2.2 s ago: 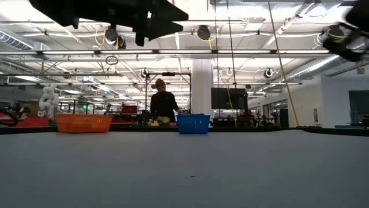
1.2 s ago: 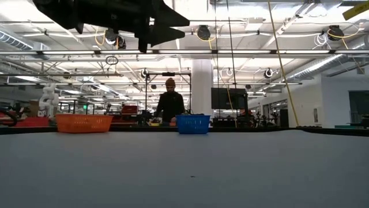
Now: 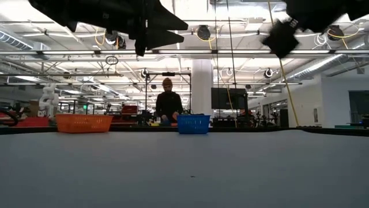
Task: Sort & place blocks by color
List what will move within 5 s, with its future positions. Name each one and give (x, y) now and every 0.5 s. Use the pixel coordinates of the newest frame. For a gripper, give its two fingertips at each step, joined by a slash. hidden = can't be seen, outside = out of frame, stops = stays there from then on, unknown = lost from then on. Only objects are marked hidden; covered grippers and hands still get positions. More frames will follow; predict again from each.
robot's left gripper: (184, 39)/(188, 27) (184, 31)/(188, 18) (169, 13)/(169, 12) (126, 35)/(126, 35) (102, 46)/(102, 46) (96, 47)/(96, 47) (91, 43)/(91, 43) (86, 44)/(86, 44) (86, 47)/(86, 47) stops
robot's right gripper: (285, 13)/(265, 41) (240, 12)/(233, 21) (243, 23)/(243, 23) (275, 27)/(275, 27) (291, 41)/(291, 41) (302, 40)/(302, 40) (305, 31)/(305, 31) (300, 43)/(300, 43) (298, 48)/(298, 48) (294, 55)/(294, 55) (292, 57)/(292, 57)

